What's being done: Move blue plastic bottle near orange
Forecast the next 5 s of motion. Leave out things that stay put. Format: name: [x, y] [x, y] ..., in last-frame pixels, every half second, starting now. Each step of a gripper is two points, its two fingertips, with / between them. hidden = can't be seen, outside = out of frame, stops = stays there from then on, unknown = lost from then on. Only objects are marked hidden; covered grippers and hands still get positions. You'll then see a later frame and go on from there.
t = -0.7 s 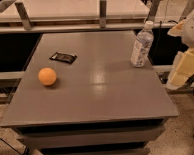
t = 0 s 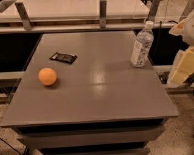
clear plastic water bottle: [142, 46] [142, 46] [142, 46] [142, 46] [142, 46] [142, 46] [139, 45] [135, 42] [120, 35] [104, 29] [93, 28]
robot gripper with yellow fingers: [170, 85]/[170, 32] [170, 74]/[174, 27] [169, 63]/[179, 22] [165, 55]/[178, 20] [153, 53]/[166, 23] [145, 52]/[154, 29] [137, 49]/[146, 30] [131, 45]/[139, 29] [116, 38]/[124, 21] [99, 31]/[108, 14] [88, 31]/[98, 13]

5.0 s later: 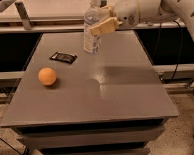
clear plastic water bottle: [93, 28] [86, 32] [78, 37] [71, 42] [65, 47] [63, 49] [61, 52] [60, 54] [61, 56] stops
robot gripper with yellow fingers: [88, 31]/[98, 13] [81, 36]/[89, 18] [73, 40]/[81, 23] [66, 45]/[73, 28] [62, 49]/[66, 32] [59, 52]/[64, 34] [58, 55]/[62, 36] [58, 58]/[59, 38] [64, 62]/[58, 36] [72, 64]/[59, 33] [79, 61]/[63, 31]

